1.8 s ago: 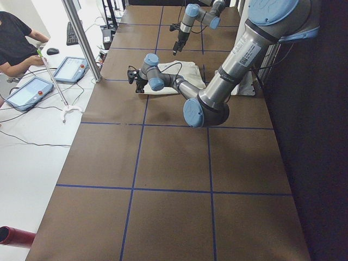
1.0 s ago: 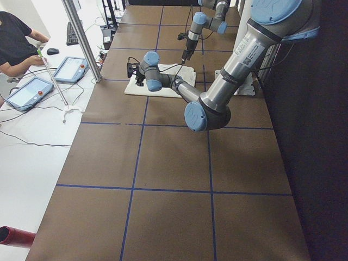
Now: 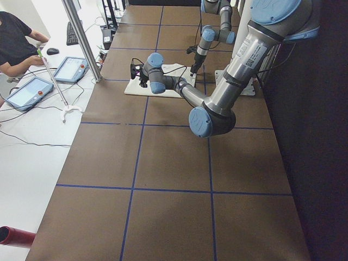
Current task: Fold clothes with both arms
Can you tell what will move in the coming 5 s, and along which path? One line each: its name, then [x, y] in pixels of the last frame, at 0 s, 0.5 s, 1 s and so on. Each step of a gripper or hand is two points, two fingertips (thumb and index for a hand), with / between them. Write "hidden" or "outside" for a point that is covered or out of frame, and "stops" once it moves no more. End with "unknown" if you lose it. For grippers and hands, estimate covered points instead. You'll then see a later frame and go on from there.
robot's right gripper: [191, 76]/[195, 73] [191, 75]/[194, 73] [192, 74]/[192, 74] [191, 69]/[192, 69] [191, 66]/[191, 66] [192, 67]/[194, 66] [190, 68]/[193, 65] [188, 68]/[192, 65] [189, 69]/[192, 66] stops

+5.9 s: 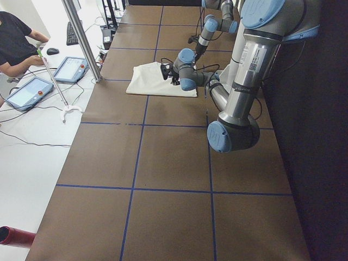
robot's left gripper: [172, 83]/[170, 78] [192, 91]/[190, 86] [196, 95]/[193, 90] [196, 97]/[193, 92] [195, 96]/[194, 95] [196, 92]/[196, 92] [196, 87]/[196, 87] [198, 74]/[198, 74] [178, 70]/[177, 70] [160, 74]/[160, 74] [154, 77]/[154, 77]
robot's right gripper: [193, 65]/[193, 65] [192, 65]/[193, 65] [192, 65]/[193, 65] [192, 65]/[193, 65] [192, 65]/[193, 65] [193, 65]/[193, 65] [193, 63]/[193, 63] [196, 54]/[196, 54] [180, 51]/[180, 51] [166, 54]/[166, 54] [160, 60]/[160, 59]

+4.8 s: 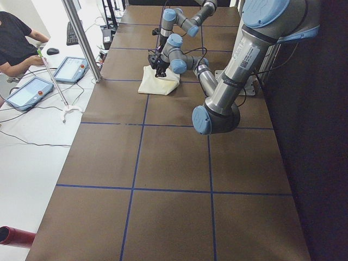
robot's left gripper: [157, 77]/[156, 76] [151, 80]/[151, 80] [146, 84]/[146, 84] [142, 88]/[142, 88] [134, 89]/[133, 86] [143, 90]/[143, 90] [158, 88]/[158, 88] [171, 91]/[171, 91] [177, 89]/[177, 89] [169, 81]/[169, 81] [167, 82]/[167, 82]
robot's right gripper: [162, 58]/[162, 58] [158, 61]/[159, 61] [154, 62]/[154, 62] [152, 63]/[152, 63] stops

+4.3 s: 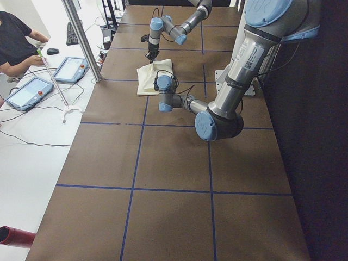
seated person's right hand: [47, 42]/[50, 40] [47, 42]/[50, 40] [47, 42]/[50, 40] [47, 42]/[50, 40] [47, 42]/[50, 40] [47, 42]/[50, 40] [47, 42]/[50, 40] [48, 40]/[52, 38] [50, 38]/[54, 35] stops
standing person's left hand: outside outside outside outside outside [25, 14]/[21, 19] [27, 13]/[25, 19] [28, 12]/[26, 17] [29, 10]/[27, 15] stops
robot's left gripper: [174, 85]/[174, 85] [167, 80]/[167, 80] [168, 84]/[168, 84] [168, 88]/[168, 88] [167, 90]/[167, 90] [158, 95]/[158, 94] [149, 103]/[149, 103] [135, 129]/[135, 128] [115, 150]/[115, 150] [131, 159]/[135, 150] [148, 173]/[153, 155]
robot's right gripper: [151, 63]/[151, 63] [151, 63]/[151, 63] [150, 63]/[150, 62] [150, 62]/[150, 62] [149, 62]/[149, 62] [147, 61]/[150, 59] [148, 48]/[154, 44] [155, 24]/[158, 20] [162, 9]/[162, 4] [167, 6]/[166, 1] [168, 6]/[167, 1]

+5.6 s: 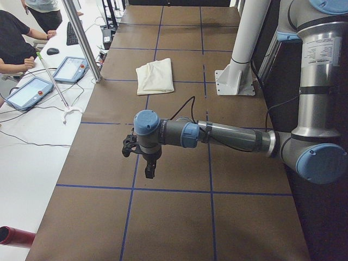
seated person's left hand: [32, 57]/[34, 60] [23, 42]/[27, 46] [14, 28]/[19, 31] [7, 17]/[12, 20] [5, 13]/[9, 16] outside outside outside outside outside outside
seated person's right hand: [52, 36]/[56, 34] [39, 32]/[43, 30] [25, 28]/[30, 27] [15, 21]/[19, 22] [10, 16]/[13, 17] outside outside outside outside outside outside
standing person's right hand: [79, 15]/[84, 14] [79, 15]/[84, 14] [79, 15]/[84, 14] [79, 15]/[84, 14] [79, 15]/[84, 14] [79, 15]/[83, 14] [78, 15]/[83, 14] [76, 12]/[80, 13] [73, 11]/[76, 13] [69, 11]/[71, 14] [65, 11]/[67, 14]

